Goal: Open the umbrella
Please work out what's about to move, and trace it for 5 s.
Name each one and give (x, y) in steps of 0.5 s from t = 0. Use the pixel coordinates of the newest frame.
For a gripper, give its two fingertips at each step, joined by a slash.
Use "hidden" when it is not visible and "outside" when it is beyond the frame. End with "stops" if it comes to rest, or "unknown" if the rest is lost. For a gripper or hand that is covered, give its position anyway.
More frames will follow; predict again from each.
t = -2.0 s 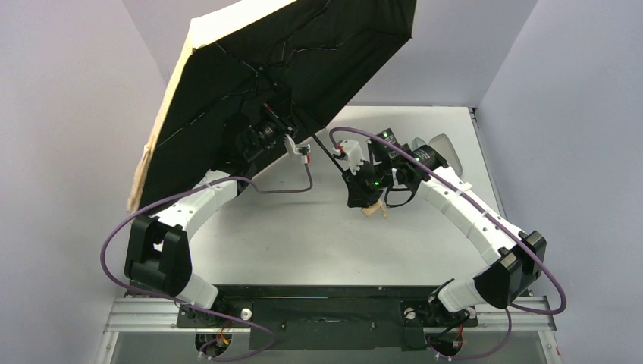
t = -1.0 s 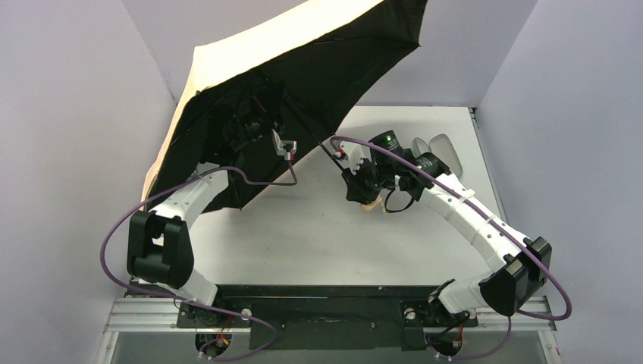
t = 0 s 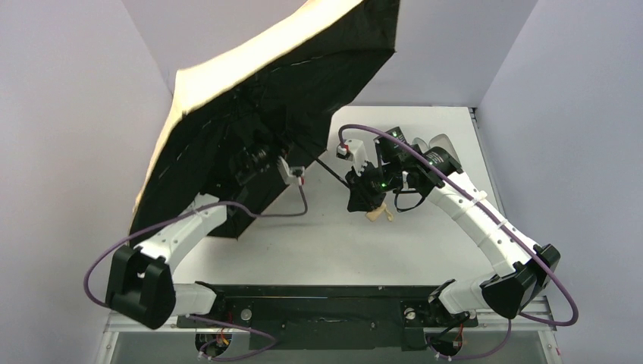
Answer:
beige umbrella with black lining: (263, 111) (265, 127) (280, 132) (283, 133) (285, 133) (280, 135) (281, 110) (280, 102) (282, 106) (279, 114) (278, 132)
robot's left gripper: (286, 108)/(284, 124) (306, 162)/(306, 182) (298, 159)/(296, 172) (283, 147)/(286, 161) (305, 153)/(304, 164) (284, 134)/(284, 139) (285, 105)/(285, 109) (279, 83)/(280, 86) (278, 85)/(278, 89) (274, 87)/(274, 99) (282, 126)/(280, 138)
robot's right gripper: (348, 209)/(348, 208) (345, 217)/(345, 217) (349, 227)/(349, 227) (352, 226)/(352, 226) (353, 227)/(353, 227) (353, 224)/(354, 224) (350, 209)/(351, 209) (347, 197)/(347, 196) (352, 201)/(352, 201) (349, 205)/(350, 204) (350, 217)/(350, 217)

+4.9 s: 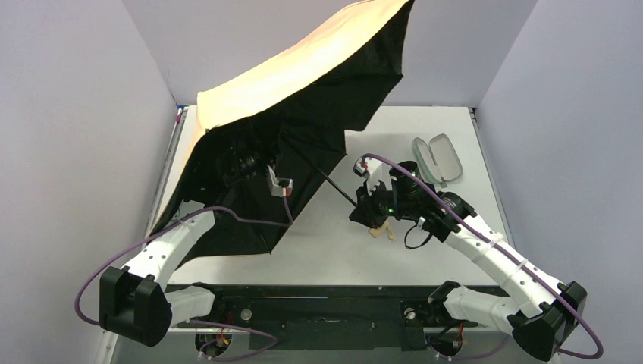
beige umbrella with black lining: (278, 131) (278, 135) (284, 114) (293, 101) (300, 95) (299, 92) (252, 82) (261, 96) (285, 100) (294, 101) (296, 94)
robot's left gripper: (282, 121)/(280, 134) (282, 139)/(281, 144) (289, 112)/(289, 114) (294, 91)/(294, 92) (299, 83)/(298, 84) (294, 76)/(294, 78) (243, 54)/(243, 56) (265, 77)/(265, 78) (292, 86)/(292, 86) (294, 85)/(294, 92) (291, 128)/(291, 143)
robot's right gripper: (350, 217)/(350, 217) (351, 222)/(351, 221) (353, 209)/(353, 209) (355, 194)/(356, 193) (358, 187)/(359, 186) (356, 183)/(357, 182) (349, 212)/(349, 212) (354, 192)/(365, 177) (326, 195)/(343, 183) (329, 194)/(329, 193) (332, 179)/(332, 179)

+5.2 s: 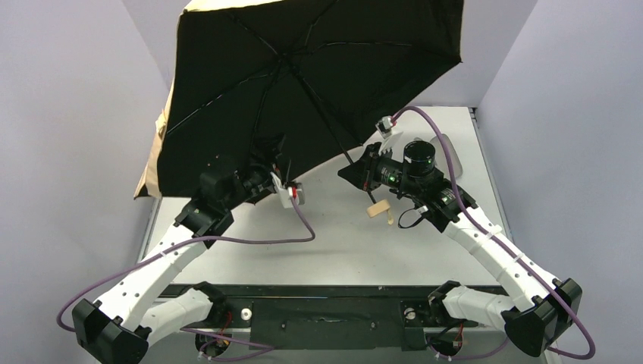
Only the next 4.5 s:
beige umbrella with black lining: (296, 92) (278, 105) (256, 117) (240, 118) (254, 118) (284, 137) (298, 149) stops
robot's left gripper: (285, 136)/(290, 156) (297, 122)/(296, 141) (300, 136)/(300, 136) (264, 125)/(264, 126) (259, 123)/(258, 125) (318, 157)/(305, 172) (326, 209)/(318, 236) (305, 240)/(299, 271) (267, 232)/(269, 261) (242, 212)/(256, 235)
robot's right gripper: (339, 172)/(339, 172) (327, 188)/(327, 188) (324, 196)/(325, 196) (357, 156)/(370, 145) (382, 163)/(397, 154) (400, 172)/(419, 163) (411, 189)/(434, 179) (423, 204)/(447, 192) (431, 217)/(455, 205) (433, 232)/(455, 218)

